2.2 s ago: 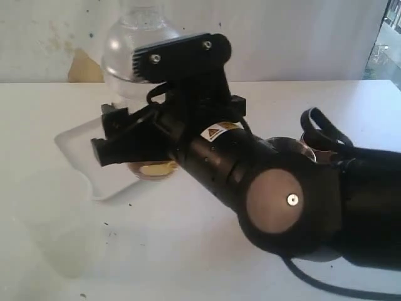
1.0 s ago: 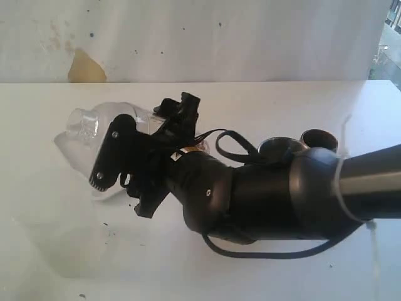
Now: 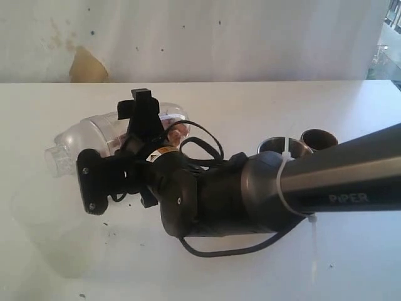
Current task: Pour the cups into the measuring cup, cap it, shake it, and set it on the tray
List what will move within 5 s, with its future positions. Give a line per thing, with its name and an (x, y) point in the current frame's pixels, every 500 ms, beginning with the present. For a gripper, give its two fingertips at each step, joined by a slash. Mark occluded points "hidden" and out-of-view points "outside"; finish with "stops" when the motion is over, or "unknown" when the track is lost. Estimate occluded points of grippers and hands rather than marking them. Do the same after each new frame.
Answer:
clear plastic shaker: (119, 136) (110, 133) (111, 129) (111, 125) (109, 122) (107, 120) (106, 116) (109, 109) (104, 107) (96, 107) (93, 106)
robot's right gripper: (131, 155)/(125, 106) (125, 146)/(110, 99) (125, 138)/(110, 91) (125, 131)/(108, 85) (123, 129)/(100, 86) (122, 125)/(97, 82) (119, 122)/(93, 80) (126, 116)/(101, 74) (118, 110)/(89, 70) (111, 107)/(79, 69) (112, 104)/(78, 67)

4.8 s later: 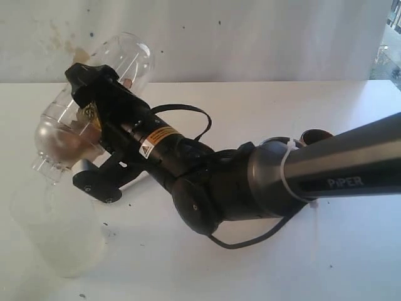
clear plastic shaker: (93, 106) (92, 105) (88, 105) (88, 104) (90, 102) (90, 102) (100, 100) (92, 99) (72, 103) (54, 99) (39, 95)
robot's right gripper: (107, 107)/(73, 70) (108, 104)/(72, 70) (101, 105)/(62, 73) (102, 103)/(64, 70) (103, 102)/(66, 69) (103, 102)/(66, 69) (110, 104)/(75, 68) (102, 88)/(65, 50) (87, 100)/(42, 70) (67, 95)/(15, 72) (49, 93)/outside

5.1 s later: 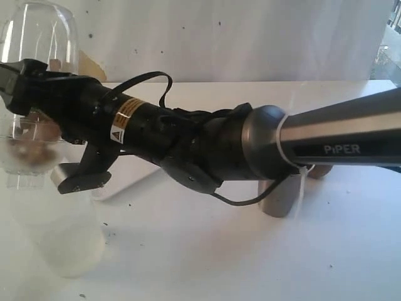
clear plastic shaker: (36, 94) (37, 92) (37, 90) (38, 93) (41, 102) (49, 97) (88, 61) (125, 31) (107, 32) (107, 59) (119, 92)
robot's right gripper: (48, 86)/outside (51, 84)/outside (50, 83)/outside (46, 81)/outside (51, 76)/(1, 53) (58, 96)/(7, 78) (110, 46)/outside (119, 37)/(167, 9) (57, 27)/(115, 23) (70, 55)/(124, 49) (94, 118)/(138, 105)

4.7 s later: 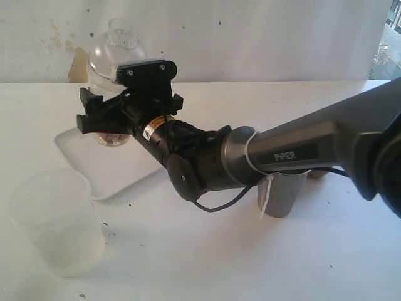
clear plastic shaker: (117, 85) (120, 98) (123, 109) (124, 117) (124, 128) stops
robot's right gripper: (83, 92)/(132, 83) (95, 119)/(139, 106) (95, 118)/(139, 105) (99, 132)/(140, 115) (101, 138)/(141, 117) (94, 128)/(142, 105) (82, 78)/(133, 59) outside outside outside outside

